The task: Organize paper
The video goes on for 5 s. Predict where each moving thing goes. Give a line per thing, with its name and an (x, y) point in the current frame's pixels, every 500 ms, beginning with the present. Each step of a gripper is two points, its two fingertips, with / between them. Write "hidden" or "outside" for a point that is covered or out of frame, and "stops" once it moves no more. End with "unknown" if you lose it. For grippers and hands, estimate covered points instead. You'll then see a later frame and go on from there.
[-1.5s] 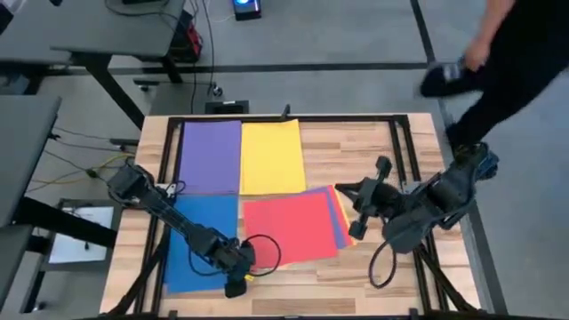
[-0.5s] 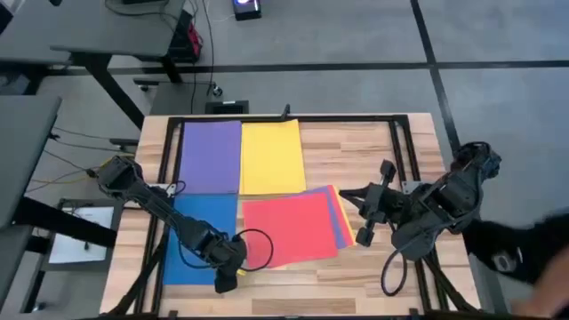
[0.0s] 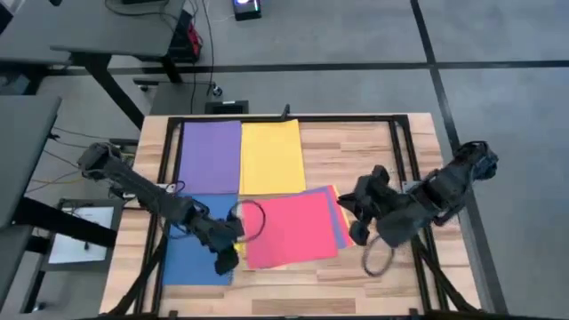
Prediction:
pink paper sheet: (289, 229) (289, 229) (289, 229) (291, 231) (294, 230) (298, 229) (305, 221) (324, 186) (327, 170) (321, 180) (314, 198)
left gripper: (238, 242)/(240, 239) (254, 232)/(256, 230) (270, 223)/(272, 220) (274, 224)/(276, 221) (272, 221)/(274, 218) (271, 218)/(272, 216) (270, 215)/(272, 212) (271, 212)/(273, 209) (271, 213)/(273, 210) (271, 194)/(272, 191) (270, 172)/(271, 168)
right gripper: (337, 203)/(338, 199) (330, 213)/(330, 209) (324, 223)/(322, 220) (325, 226)/(324, 222) (328, 221)/(326, 218) (330, 217)/(329, 214) (336, 203)/(334, 201) (348, 157)/(346, 155) (347, 144)/(345, 141) (342, 163)/(341, 160) (331, 193)/(330, 190)

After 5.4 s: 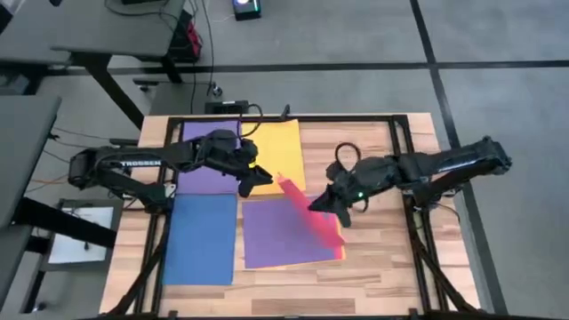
pink paper sheet: (311, 213) (300, 240) (307, 238) (307, 238) (308, 238) (311, 236) (311, 236) (311, 236) (313, 236) (318, 238) (320, 238)
purple paper sheet: (288, 231) (288, 231) (288, 231) (289, 231) (289, 230) (292, 228) (292, 228) (292, 228) (292, 228) (300, 231) (300, 231)
yellow paper sheet: (297, 229) (297, 229) (297, 229) (298, 229) (299, 228) (302, 227) (302, 227) (302, 227) (302, 227) (309, 228) (309, 228)
left gripper: (271, 183)/(272, 180) (255, 184)/(256, 181) (254, 207)/(256, 204) (260, 235)/(262, 233) (262, 252)/(264, 249) (264, 251)/(266, 248) (262, 248)/(264, 245) (258, 251)/(260, 248) (261, 247)/(263, 244) (268, 250)/(269, 247) (267, 251)/(269, 248)
right gripper: (309, 210)/(308, 207) (323, 206)/(321, 204) (330, 205)/(328, 203) (325, 213)/(324, 210) (321, 220)/(319, 217) (325, 227)/(323, 224) (322, 223)/(320, 220) (322, 223)/(320, 220) (322, 223)/(320, 220) (322, 223)/(320, 220) (327, 222)/(325, 220)

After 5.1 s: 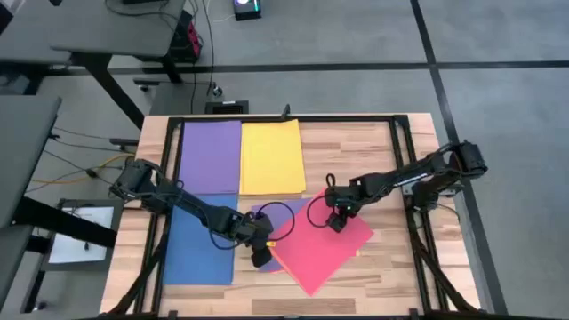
pink paper sheet: (320, 238) (334, 227) (333, 227) (335, 227) (335, 227) (336, 225) (337, 220) (344, 207) (340, 212) (344, 217) (347, 206)
salmon paper sheet: (318, 240) (332, 228) (331, 228) (333, 228) (333, 228) (333, 227) (333, 227) (328, 230) (317, 235) (316, 245) (315, 252)
purple paper sheet: (300, 231) (298, 229) (297, 229) (300, 230) (300, 230) (300, 232) (297, 234) (290, 237) (281, 242) (278, 250) (275, 255)
yellow paper sheet: (309, 228) (319, 223) (319, 223) (323, 223) (323, 223) (323, 223) (320, 222) (319, 223) (318, 224) hidden hidden
pink paper sheet: (305, 230) (305, 228) (303, 228) (307, 229) (307, 229) (306, 231) (302, 233) (296, 236) (287, 241) (284, 249) (281, 254)
left gripper: (267, 251)/(269, 248) (267, 249)/(269, 247) (278, 242)/(280, 239) (283, 242)/(284, 239) (284, 241)/(285, 238) (284, 242)/(285, 240) (282, 244)/(284, 242) (281, 244)/(283, 242) (284, 235)/(286, 232) (285, 247)/(287, 244) (286, 254)/(288, 251)
right gripper: (328, 222)/(326, 220) (342, 208)/(341, 206) (338, 205)/(336, 203) (338, 205)/(336, 203) (338, 205)/(336, 203) (342, 207)/(340, 204) (346, 206)/(344, 204) (348, 198)/(347, 195) (338, 216)/(336, 213) (343, 214)/(341, 212) (348, 208)/(346, 206)

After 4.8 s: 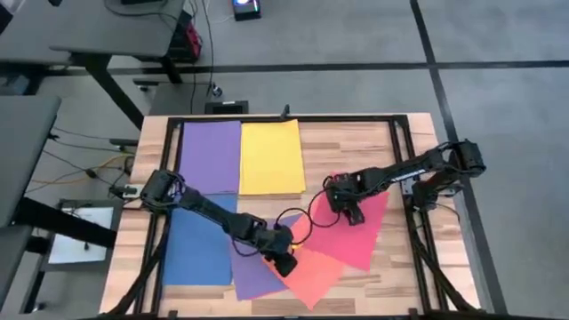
pink paper sheet: (346, 220) (348, 185) (349, 158) (349, 158) (349, 158) (349, 158) (349, 158) (349, 158) (347, 160) (345, 163) (344, 166)
salmon paper sheet: (315, 252) (314, 253) (312, 253) (304, 246) (305, 248) (312, 255) (326, 256) (340, 257) (340, 262) (336, 268) (331, 271)
purple paper sheet: (276, 255) (275, 255) (272, 254) (266, 250) (266, 250) (269, 253) (278, 253) (287, 254) (288, 257) (288, 260) (286, 261)
yellow paper sheet: hidden hidden (333, 210) (333, 210) (333, 212) (337, 221) (339, 220) (342, 220) (340, 224) (336, 229) (333, 234)
left gripper: (286, 253)/(288, 251) (285, 254)/(287, 251) (283, 251)/(285, 249) (279, 235)/(281, 232) (278, 212)/(280, 210) (270, 210)/(272, 208) (279, 217)/(281, 215) (288, 224)/(290, 222) (299, 230)/(301, 227) (310, 235)/(312, 232) (319, 240)/(320, 237)
right gripper: (346, 213)/(344, 211) (351, 200)/(349, 198) (354, 190)/(352, 187) (346, 193)/(344, 191) (326, 216)/(325, 214) (322, 240)/(320, 238) (333, 233)/(331, 231) (344, 226)/(342, 224) (350, 227)/(348, 225) (354, 230)/(353, 228) (359, 233)/(357, 230)

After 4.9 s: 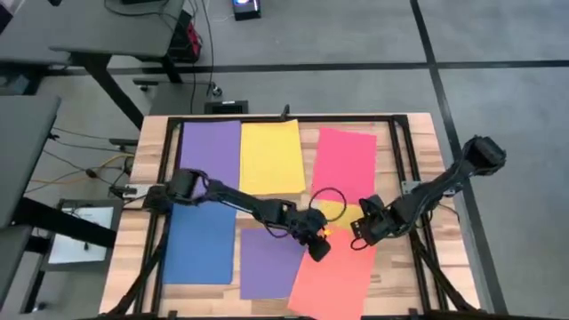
pink paper sheet: (344, 165) (344, 167) (343, 168) (345, 169) (347, 169) (349, 170) (345, 163) (341, 156) (351, 155) (352, 164) (353, 168)
salmon paper sheet: (333, 272) (322, 268) (311, 263) (308, 260) (307, 258) stops
purple paper sheet: (287, 262) (283, 259) (279, 255) (278, 250) (278, 246) (278, 241) stops
left gripper: (319, 239)/(321, 236) (316, 241)/(318, 238) (313, 243)/(315, 240) (311, 243)/(313, 240) (309, 241)/(312, 240) (308, 240)/(310, 239) (305, 210)/(308, 209) (303, 180)/(306, 179) (301, 182)/(304, 180) (300, 180)/(303, 179) (282, 167)/(285, 165)
right gripper: (358, 233)/(357, 230) (360, 232)/(359, 229) (362, 230)/(361, 228) (360, 232)/(359, 229) (358, 234)/(356, 232) (355, 236)/(353, 234) (347, 203)/(345, 200) (339, 169)/(337, 166) (346, 168)/(344, 165) (343, 168)/(342, 165) (325, 174)/(323, 171)

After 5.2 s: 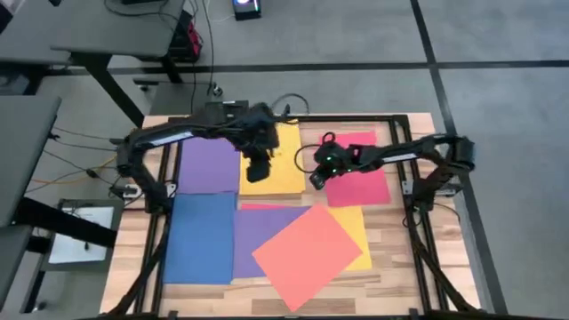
left gripper: (270, 158)/(273, 156) (248, 165)/(251, 164) (247, 166)/(249, 164) (261, 183)/(264, 181) (285, 211)/(288, 209) (297, 228)/(300, 226) (300, 237)/(303, 235) stops
right gripper: (313, 178)/(311, 175) (306, 182)/(304, 180) (306, 183)/(304, 181) (324, 197)/(322, 194) (354, 217)/(352, 215) (363, 230)/(361, 227) (358, 236)/(355, 234) (356, 242)/(353, 239) (357, 246)/(355, 242) (357, 251)/(357, 245) (345, 228)/(344, 226)

